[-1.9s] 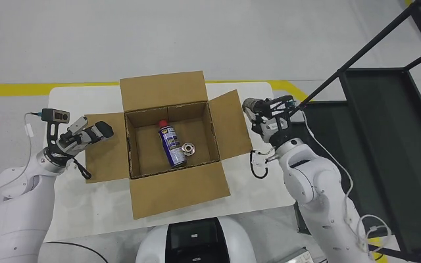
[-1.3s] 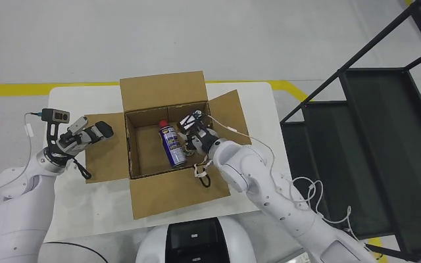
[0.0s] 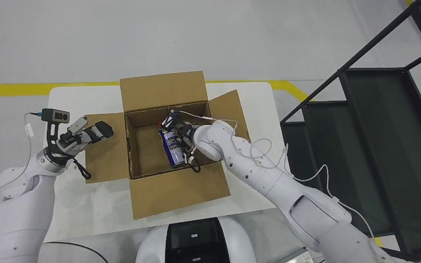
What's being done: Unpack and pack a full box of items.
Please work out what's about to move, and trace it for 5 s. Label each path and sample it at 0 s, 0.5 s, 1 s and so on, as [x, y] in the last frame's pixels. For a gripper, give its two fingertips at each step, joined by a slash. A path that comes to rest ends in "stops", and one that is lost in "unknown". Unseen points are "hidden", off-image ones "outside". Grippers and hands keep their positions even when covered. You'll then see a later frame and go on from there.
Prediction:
robot's left gripper: [112, 125]/[83, 120] [112, 125]/[83, 120] [112, 125]/[83, 120] [112, 125]/[83, 120] [112, 125]/[83, 120] [102, 132]/[76, 125] [91, 136]/[72, 126] [102, 127]/[65, 123] [133, 124]/[99, 115] [143, 131]/[137, 129] [144, 136]/[148, 141]
robot's right gripper: [178, 139]/[186, 129] [174, 143]/[190, 123] [168, 153]/[188, 123] [189, 163]/[200, 136] [190, 162]/[200, 136] [202, 156]/[206, 132] [252, 119]/[251, 110] [242, 117]/[242, 116] [250, 115]/[260, 119] [218, 140]/[217, 138] [184, 150]/[196, 147]

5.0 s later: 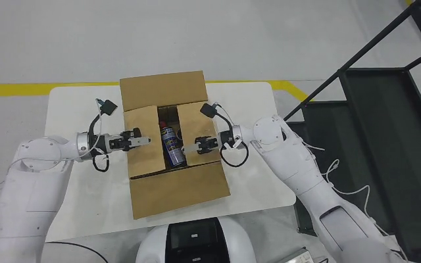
robot's left gripper: [144, 136]/[148, 141] [144, 136]/[150, 140] [119, 125]/[100, 130] [108, 129]/[86, 133] [106, 131]/[84, 134] [107, 136]/[87, 139] [104, 135]/[84, 138] [104, 123]/[92, 122] [106, 100]/[100, 90] [106, 99]/[101, 90] [111, 96]/[110, 84]
robot's right gripper: [184, 150]/[196, 147] [197, 149]/[209, 142] [223, 170]/[236, 169] [212, 193]/[225, 190] [211, 196]/[218, 191] [212, 181]/[212, 176] [200, 154]/[207, 150] [193, 153]/[206, 149] [190, 155]/[203, 150] stops

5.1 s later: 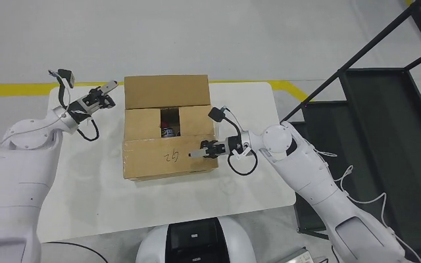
cardboard box: [170, 138] [170, 139] [171, 140] [171, 141] [171, 140] [171, 140] [171, 140] [171, 140] [169, 140] [162, 140] [159, 139]
robot's left gripper: [114, 96]/[115, 83] [125, 91]/[131, 78] [129, 84]/[120, 72] [137, 98]/[129, 92] [143, 119]/[142, 117] [143, 130]/[145, 130] [137, 134]/[141, 134] stops
robot's right gripper: [190, 155]/[202, 150] [196, 153]/[206, 148] [197, 154]/[207, 149] [199, 151]/[210, 147] [206, 146]/[217, 143] [202, 149]/[216, 148] [207, 145]/[220, 143] [222, 148]/[232, 150] [209, 141]/[216, 144] [201, 139]/[205, 141] [208, 131]/[205, 133]

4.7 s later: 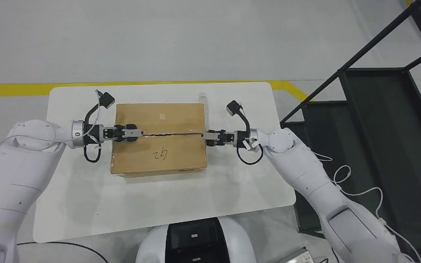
clear tape strip: [206, 114] [207, 121] [207, 126] [206, 126] [205, 124] [205, 123] [205, 121] stops
robot's left gripper: [136, 133]/[141, 133] [136, 133]/[141, 133] [136, 133]/[141, 133] [136, 133]/[141, 133] [136, 133]/[141, 133] [136, 133]/[141, 133] [136, 133]/[141, 133] [136, 133]/[141, 133] [136, 133]/[141, 133] [116, 120]/[113, 117] [117, 134]/[123, 128]
robot's right gripper: [203, 136]/[205, 138] [211, 129]/[205, 131] [209, 130]/[209, 136] [204, 129]/[203, 136] [205, 118]/[203, 126] [213, 114]/[205, 119] [216, 117]/[204, 119] [219, 110]/[208, 111] [207, 110]/[207, 110] [202, 114]/[202, 114] [202, 113]/[202, 113]

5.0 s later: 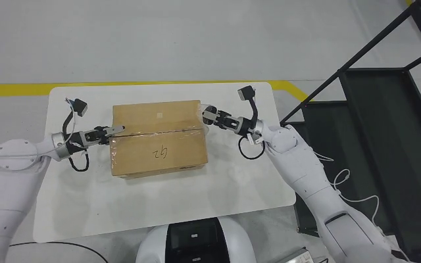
cardboard box: [159, 138] [164, 139] [168, 139] stops
clear tape strip: [205, 118] [210, 119] [216, 120] [220, 121] [225, 122] [225, 122] [225, 122] [224, 121] [215, 124] [203, 128] [198, 129]
robot's left gripper: [117, 134]/[123, 128] [128, 137]/[133, 134] [122, 127]/[110, 125] [130, 135]/[124, 131] [131, 132]/[134, 127] [127, 126]/[116, 123] [133, 137]/[132, 130] [134, 137]/[137, 129] stops
robot's right gripper: [202, 113]/[202, 113] [211, 116]/[211, 116] [214, 116]/[214, 116] [230, 110]/[230, 110] [235, 112]/[235, 112] [234, 114]/[234, 114] [234, 113]/[234, 113] [234, 113]/[234, 113] [200, 124]/[201, 124] [188, 125]/[188, 125] [181, 124]/[181, 124]

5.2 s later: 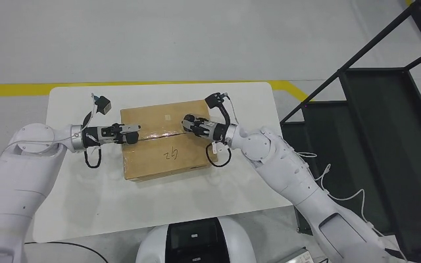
clear tape strip: [197, 128] [194, 132] [192, 134] [188, 135] stops
robot's left gripper: [135, 137]/[138, 127] [135, 137]/[137, 127] [134, 133]/[135, 123] [104, 113]/[79, 101] [77, 113]/[44, 99] [83, 113]/[53, 98] [74, 117]/[41, 103] [70, 120]/[35, 107] [69, 122]/[34, 109] [72, 121]/[38, 108] [83, 116]/[56, 101]
robot's right gripper: [181, 122]/[181, 122] [176, 127]/[176, 127] [173, 131]/[174, 130] [163, 143]/[181, 130] [143, 149]/[161, 136] [144, 142]/[161, 134] [126, 144]/[146, 137] [113, 146]/[134, 138] [108, 141]/[130, 135] [119, 130]/[134, 130] [177, 101]/[176, 103]

